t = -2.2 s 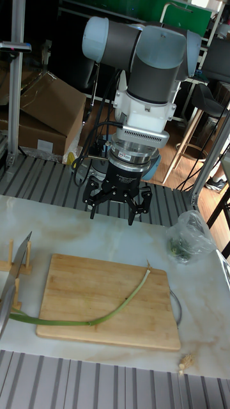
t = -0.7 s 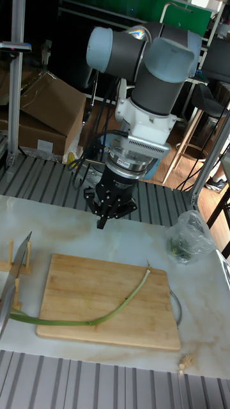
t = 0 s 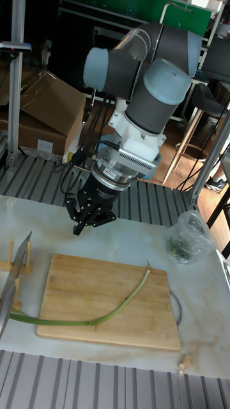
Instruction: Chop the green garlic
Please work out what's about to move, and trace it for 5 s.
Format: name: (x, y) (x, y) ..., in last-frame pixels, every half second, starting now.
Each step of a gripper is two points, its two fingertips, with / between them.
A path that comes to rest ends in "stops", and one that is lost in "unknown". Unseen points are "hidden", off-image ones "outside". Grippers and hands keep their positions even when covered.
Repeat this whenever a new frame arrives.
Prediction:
black two-finger gripper: (74, 234)/(78, 235) (69, 244)/(73, 245) (70, 248)/(73, 250) (70, 251)/(73, 252) (69, 250)/(72, 251) (69, 248)/(73, 249) (65, 248)/(69, 249) (45, 251)/(52, 253) (26, 255)/(36, 257) (22, 259)/(32, 262) (18, 262)/(26, 264)

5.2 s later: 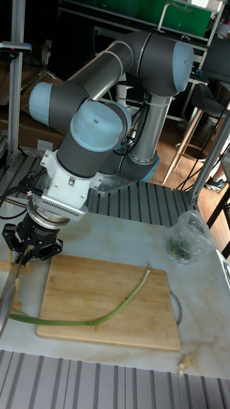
black two-finger gripper: (17, 263)/(23, 265) (16, 266)/(24, 268) (14, 267)/(22, 270) (12, 268)/(20, 271) (12, 270)/(20, 273) (12, 273)/(19, 275) (12, 275)/(18, 277) (11, 277)/(16, 279) (11, 277)/(16, 279) (12, 276)/(17, 277) (13, 274)/(17, 275)

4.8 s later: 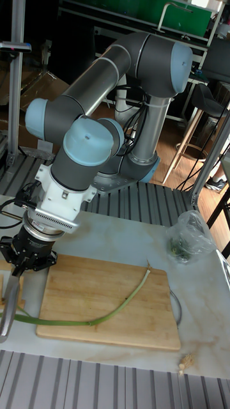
steel cleaver: (15, 282) (14, 281) (14, 279) (17, 273) (23, 261) (49, 250) (71, 244) (91, 252) (109, 262) (120, 259) (125, 251)
black two-finger gripper: (13, 275)/(17, 276) (13, 273)/(16, 275) (13, 272)/(17, 273) (16, 267)/(19, 268) (22, 250)/(25, 251) (44, 236)/(48, 237) (64, 229)/(67, 230) (83, 236)/(86, 236) (101, 245)/(104, 245) (111, 247)/(114, 247) (115, 244)/(118, 243)

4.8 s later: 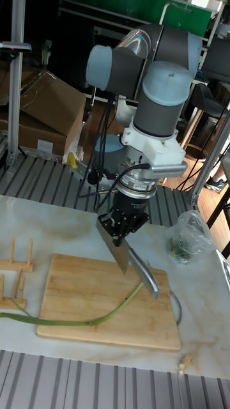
steel cleaver: (126, 254) (122, 246) (127, 246) (140, 250) (154, 253) (149, 256) (150, 258) (155, 259) (158, 261) (160, 264) (161, 264)
black two-finger gripper: (116, 246)/(119, 245) (113, 242)/(116, 240) (118, 244)/(120, 242) (131, 248)/(133, 247) (147, 253)/(148, 251) (142, 257)/(143, 255) (143, 259)/(144, 257) (149, 259)/(150, 258) (152, 262)/(153, 260) (155, 265)/(156, 263) (155, 265)/(157, 263)

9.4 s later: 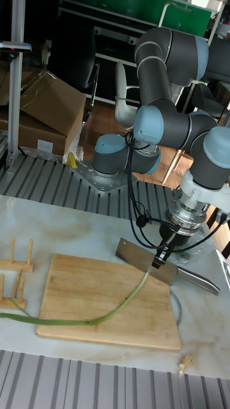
steel cleaver: (160, 267) (159, 267) (157, 266) (160, 266) (167, 265) (174, 264) (178, 261) (179, 259) (171, 254) (157, 249) (142, 243)
green garlic stalk: (78, 320) (74, 323) (71, 326) stops
black two-finger gripper: (155, 267)/(156, 266) (154, 267)/(155, 265) (152, 267)/(153, 265) (154, 266)/(155, 265) (160, 265)/(162, 263) (167, 264)/(169, 262) (170, 260)/(172, 259) (170, 256)/(173, 255) (162, 250)/(165, 249) (148, 244)/(151, 242) (135, 237)/(137, 235)

